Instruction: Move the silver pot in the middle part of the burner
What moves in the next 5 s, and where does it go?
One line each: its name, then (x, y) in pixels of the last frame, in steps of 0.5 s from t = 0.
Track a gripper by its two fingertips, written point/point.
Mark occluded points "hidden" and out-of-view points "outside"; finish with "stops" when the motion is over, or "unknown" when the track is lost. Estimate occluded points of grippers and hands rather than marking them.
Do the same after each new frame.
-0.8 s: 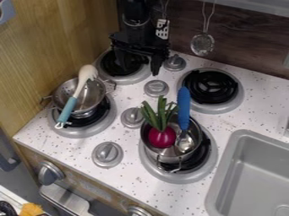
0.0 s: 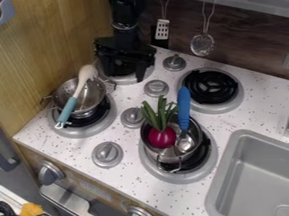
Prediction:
silver colander pot: (79, 97) (79, 97) (79, 97) (79, 98) (79, 98) (87, 90) (95, 83) (102, 75) (117, 78) (131, 83) (131, 87)
white pasta spoon with teal handle: (77, 94) (77, 94) (77, 94) (77, 94) (77, 94) (84, 86) (90, 79) (97, 71) (112, 74) (126, 79) (127, 83)
black robot gripper: (108, 75)/(140, 82) (91, 89)/(119, 100) (89, 95)/(115, 107) (88, 101)/(110, 113) (86, 106)/(105, 120) (94, 98)/(109, 110) (103, 90)/(113, 100) (112, 81)/(117, 90) (126, 84)/(131, 91) (140, 88)/(144, 95) (138, 92)/(145, 99)

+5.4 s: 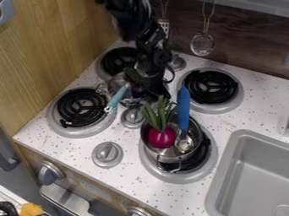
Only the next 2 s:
black robot gripper: (136, 95)/(146, 101) (133, 102)/(162, 110) (130, 84)/(161, 92) (130, 67)/(162, 74) (146, 66)/(179, 70)

